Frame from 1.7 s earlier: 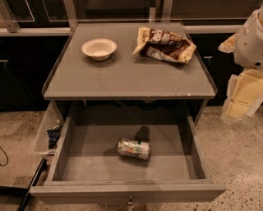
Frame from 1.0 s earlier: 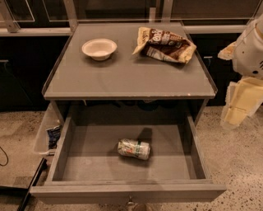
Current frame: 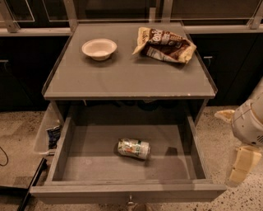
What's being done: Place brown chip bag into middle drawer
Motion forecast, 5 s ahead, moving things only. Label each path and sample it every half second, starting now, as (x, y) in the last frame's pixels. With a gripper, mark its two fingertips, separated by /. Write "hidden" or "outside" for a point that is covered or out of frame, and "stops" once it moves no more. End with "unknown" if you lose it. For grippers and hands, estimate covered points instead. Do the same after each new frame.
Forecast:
robot gripper with yellow fingers: (215, 115)/(231, 185) (205, 116)/(217, 183) (195, 117)/(204, 180) (185, 117)/(192, 177) (175, 117)/(179, 174) (171, 116)/(173, 171) (163, 118)/(163, 168) (157, 121)/(157, 166) (150, 123)/(151, 168) (141, 125)/(143, 169) (136, 127)/(136, 169)

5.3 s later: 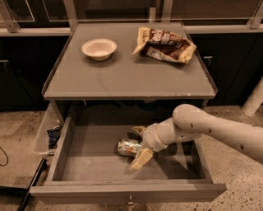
silver 7up can: (134, 149) (133, 147) (133, 147) (134, 146) (137, 143) (146, 134) (155, 120) (154, 117) (152, 108) (145, 88) (139, 74)
robot gripper with yellow fingers: (132, 128)/(132, 169) (128, 135)/(128, 161) (128, 134)/(128, 158) (129, 134)/(128, 154) (132, 131)/(131, 151) (141, 121)/(141, 142) (150, 107)/(150, 128) (150, 103)/(150, 125) (148, 94)/(148, 117) (141, 74)/(142, 97) (135, 61)/(136, 83)

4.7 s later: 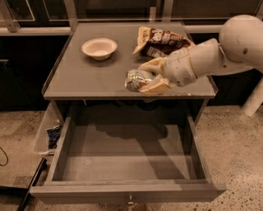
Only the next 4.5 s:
silver 7up can: (142, 82) (138, 71) (136, 66) (137, 65) (138, 65) (140, 65) (142, 67) (143, 68) (143, 69) (141, 68)
robot gripper with yellow fingers: (138, 68)/(139, 91) (134, 57)/(134, 79) (133, 52)/(132, 73) (134, 51)/(132, 72) (135, 51)/(132, 71) (137, 53)/(134, 71) (139, 54)/(135, 71) (140, 56)/(137, 73) (140, 57)/(136, 75) (147, 48)/(139, 85)

